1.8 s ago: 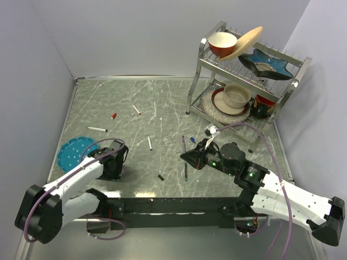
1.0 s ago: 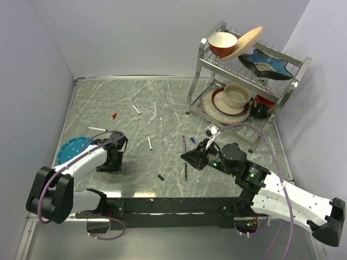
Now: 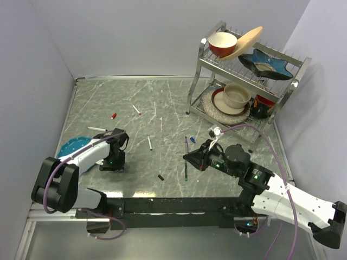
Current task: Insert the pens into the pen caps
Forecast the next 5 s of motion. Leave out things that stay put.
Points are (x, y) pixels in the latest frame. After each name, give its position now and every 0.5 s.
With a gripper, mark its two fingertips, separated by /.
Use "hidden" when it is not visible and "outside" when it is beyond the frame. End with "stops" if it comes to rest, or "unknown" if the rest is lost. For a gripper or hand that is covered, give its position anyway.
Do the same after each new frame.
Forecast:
purple pen: (187, 148) (187, 149) (180, 154) (170, 159) (163, 161) (161, 159) (160, 159) (160, 159) (159, 157) stops
translucent pink pen cap: (124, 168) (124, 168) (144, 149) (160, 142) (158, 143) (157, 145) (157, 148) (156, 150) (155, 148) stops
robot's left gripper: (122, 171)/(123, 164) (123, 169)/(123, 168) (145, 139)/(145, 139) (158, 136)/(159, 136) (156, 139)/(156, 139) (156, 141)/(156, 141) (155, 142)/(155, 142) (156, 146)/(156, 147) (156, 147)/(158, 149) (155, 139)/(159, 141) (158, 140)/(159, 140)
robot's right gripper: (184, 155)/(185, 155) (185, 156)/(185, 156) (178, 162)/(178, 162) (166, 170)/(167, 169) (161, 170)/(162, 169) (159, 168)/(159, 168) (158, 168)/(159, 167) (158, 166)/(159, 166) stops

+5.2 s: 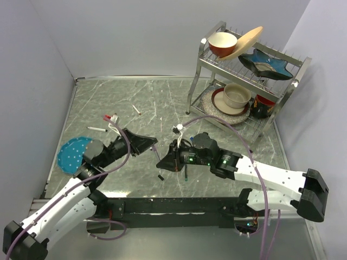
purple pen: (157, 155) (159, 151) (160, 147) (165, 150) (171, 159) (176, 168) (185, 168) stops
translucent pink pen cap: (154, 147) (155, 143) (157, 139) (162, 141) (170, 150) (175, 159) (185, 160) stops
robot's left gripper: (157, 140)/(157, 140) (155, 134)/(155, 134) (157, 132)/(157, 132) (165, 129)/(165, 129) (172, 144)/(172, 144) (177, 156)/(178, 155) (173, 156)/(181, 153) (125, 124)/(131, 116) (100, 129)/(103, 123) (95, 130)/(97, 126) (93, 131)/(94, 128)
robot's right gripper: (157, 164)/(158, 163) (158, 156)/(159, 155) (161, 152)/(162, 151) (165, 147)/(169, 145) (182, 161)/(189, 157) (184, 156)/(191, 153) (187, 155)/(195, 151) stops

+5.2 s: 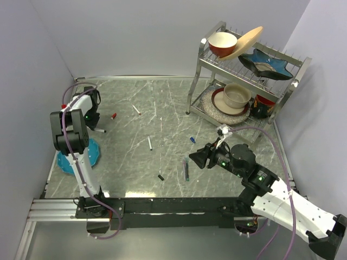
white marker with black tip: (96, 129) (117, 133) (153, 138) (168, 146) (172, 142) (184, 135) (196, 134) (198, 133) (199, 133) (201, 134) (202, 134)
robot's left gripper: (93, 130)/(94, 128) (105, 132)/(105, 132) (150, 133)/(150, 133) (168, 141)/(168, 141) (170, 139)/(171, 139) (162, 149)/(162, 149) (159, 177)/(159, 177) (163, 183)/(163, 183) (167, 175)/(167, 175) (163, 172)/(163, 172) (161, 180)/(161, 180)
robot's right gripper: (190, 154)/(197, 150) (190, 154)/(197, 150) (181, 157)/(189, 151) (170, 153)/(176, 150) (170, 151)/(170, 151) (183, 145)/(183, 145) (193, 144)/(194, 143) (195, 144)/(196, 143) (197, 144)/(198, 143) stops

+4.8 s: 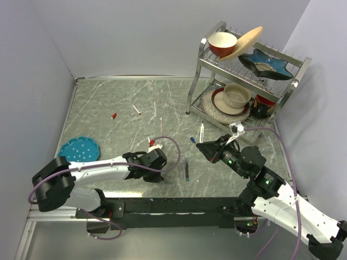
white marker with black tip: (202, 134) (202, 134) (203, 134) (204, 134) (208, 135) (211, 135) (213, 136) (214, 137) (215, 137) (217, 139) (218, 139)
black pen cap: (161, 177) hidden hidden (157, 166) (157, 166) (157, 166) hidden hidden hidden hidden hidden
robot's left gripper: (160, 180)/(160, 180) (162, 180)/(162, 180) (159, 171)/(159, 171) (149, 160)/(157, 161) (154, 153)/(162, 157) (153, 160)/(161, 164) (154, 163)/(162, 166) (156, 169)/(163, 172) stops
robot's right gripper: (197, 144)/(198, 143) (198, 144)/(199, 143) (199, 144)/(200, 143) (199, 144)/(200, 143) (203, 144)/(204, 143) (206, 144)/(207, 144) (208, 145)/(209, 145) (209, 146)/(210, 146) (209, 146)/(210, 146) (211, 147)/(212, 147) (212, 148)/(213, 147)

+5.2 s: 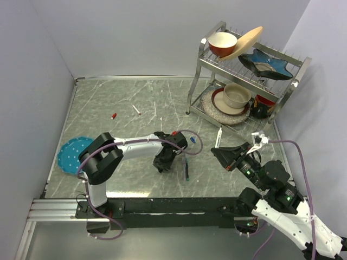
white marker with black tip: (218, 139) (217, 140) (207, 145) (186, 152) (172, 157) stops
black pen cap: hidden (162, 170) (163, 165) (165, 137) (162, 136) (165, 140) (168, 141) (169, 144) stops
robot's left gripper: (159, 170)/(163, 172) (162, 171)/(163, 171) (163, 165)/(165, 165) (165, 136)/(166, 135) (162, 135)/(162, 135) (165, 138)/(166, 138) (168, 141)/(169, 141) (169, 143)/(170, 143) (167, 145)/(169, 145) (161, 141)/(168, 142) (164, 139)/(172, 140)
robot's right gripper: (212, 148)/(213, 147) (212, 148)/(213, 148) (204, 154)/(205, 153) (184, 162)/(185, 161) (172, 168)/(173, 167) (171, 165)/(171, 165) (172, 165)/(173, 165) (174, 164)/(175, 163) (172, 164)/(173, 164) (171, 162)/(172, 161) (170, 165)/(171, 164)

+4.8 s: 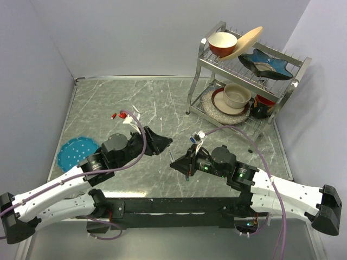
white marker with black tip: (172, 157) (171, 156) (170, 156) (168, 151) (169, 148) (173, 148) (178, 150) (179, 150) (178, 155) (178, 158) (178, 160)
black pen cap: (169, 144) (168, 144) (166, 145) (164, 140) (164, 138) (167, 139) (174, 140) (174, 142) (174, 144) stops
robot's left gripper: (164, 138)/(171, 139) (164, 139)/(171, 140) (166, 139)/(167, 139) (166, 137)/(166, 137) (165, 135)/(165, 135) (167, 136)/(167, 136) (178, 140)/(178, 140) (175, 139)/(175, 139) (177, 143)/(177, 144) stops
robot's right gripper: (171, 164)/(171, 163) (170, 165)/(171, 164) (170, 166)/(170, 165) (169, 162)/(170, 161) (174, 156)/(175, 155) (176, 156)/(177, 154) (179, 157)/(180, 156) (181, 155)/(182, 153) (177, 160)/(178, 159) (176, 156)/(176, 155) (173, 153)/(173, 151)

